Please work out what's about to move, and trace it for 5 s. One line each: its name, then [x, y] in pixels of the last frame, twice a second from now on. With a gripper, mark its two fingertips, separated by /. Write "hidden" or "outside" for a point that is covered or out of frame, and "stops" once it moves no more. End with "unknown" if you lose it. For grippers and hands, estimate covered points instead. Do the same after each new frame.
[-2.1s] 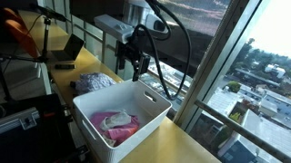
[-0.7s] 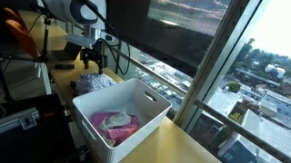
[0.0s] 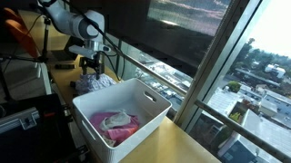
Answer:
blue patterned shirt: [95, 84] [95, 85] [95, 85] [97, 86] [104, 79] [117, 57] [134, 39] [152, 38] [150, 35] [141, 33] [137, 48]
dark teal garment: [86, 88] [86, 88] [87, 88] [88, 88] [93, 86] [108, 74] [123, 70] [133, 83] [131, 81] [124, 74] [119, 86]
gripper: [98, 79]/[86, 75] [101, 84]/[90, 80] [102, 96]/[92, 91] [101, 94]/[97, 92] [106, 80]/[104, 79] [117, 53]/[115, 52] [138, 18]/[135, 17] [162, 14]/[158, 13] [154, 27]/[150, 25] [143, 22]/[140, 21] [142, 36]/[139, 35]

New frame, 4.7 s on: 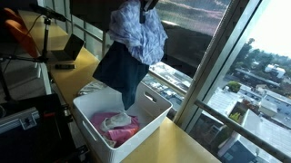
blue patterned shirt: [138, 33] [136, 56] [125, 105] [124, 112] [124, 112] [124, 112] [124, 112] [124, 112] [124, 112] [125, 113] [126, 114]
dark teal garment: [121, 72] [118, 92] [110, 124] [109, 128] [109, 128] [109, 128] [109, 128] [109, 128] [109, 128] [110, 129] [111, 131]
gripper: [142, 23]/[139, 22] [140, 46]/[137, 44] [143, 52]/[130, 46] [114, 54]/[98, 46] [87, 76]/[70, 71] [85, 88]/[66, 90] [98, 79]/[81, 85] [104, 83]/[89, 90] [102, 94]/[88, 100] [107, 99]/[96, 104] [109, 101]/[105, 103]

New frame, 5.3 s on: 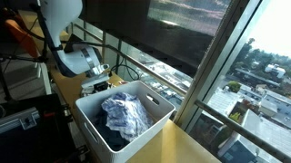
plush radish toy: hidden [109, 83] [127, 70] [147, 75] [143, 101] [140, 122] stops
off-white cloth: [98, 90] [98, 89] [98, 89] [98, 89] [98, 89] [98, 89] [98, 89] [98, 89] [98, 89] [95, 91] [91, 92]
gripper: [109, 100]/[109, 100] [108, 79]/[108, 79] [125, 53]/[124, 54] [155, 60]/[152, 60] [148, 60]/[136, 62] [119, 68]/[103, 69] [105, 77]/[91, 76] [111, 74]/[99, 71] [110, 88]/[98, 84] [106, 101]/[95, 97] [95, 104]/[91, 102]

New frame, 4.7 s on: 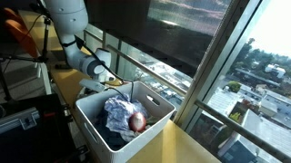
off-white cloth: [93, 93] [89, 91] [95, 78] [121, 68] [140, 76] [141, 96] [140, 113] [144, 111] stops
gripper: [100, 104]/[92, 101] [92, 99]/[90, 98] [96, 75]/[96, 75] [127, 57]/[127, 57] [155, 72]/[155, 72] [154, 84]/[148, 82] [159, 69]/[144, 66] [140, 60]/[125, 57] [131, 68]/[117, 68] [130, 70]/[116, 72] [125, 67]/[111, 70]

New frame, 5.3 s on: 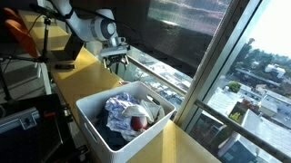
pale pink garment: [125, 86] [125, 86] [125, 86] [125, 86] [124, 85] [124, 74] [133, 59] [152, 47] [156, 54] [138, 89] [125, 115]
gripper: [125, 70]/[113, 72] [132, 77]/[121, 80] [136, 85]/[124, 87] [133, 91]/[126, 92] [127, 86]/[125, 86] [123, 68]/[121, 68] [136, 39]/[134, 39] [158, 8]/[156, 9] [161, 34]/[158, 33] [141, 60]/[138, 59] [144, 62]/[130, 57]

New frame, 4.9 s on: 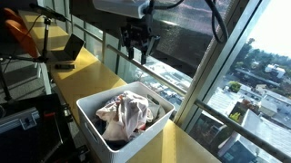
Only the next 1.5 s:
gripper: [143, 64]/[132, 60] [144, 56]/[125, 49] stops

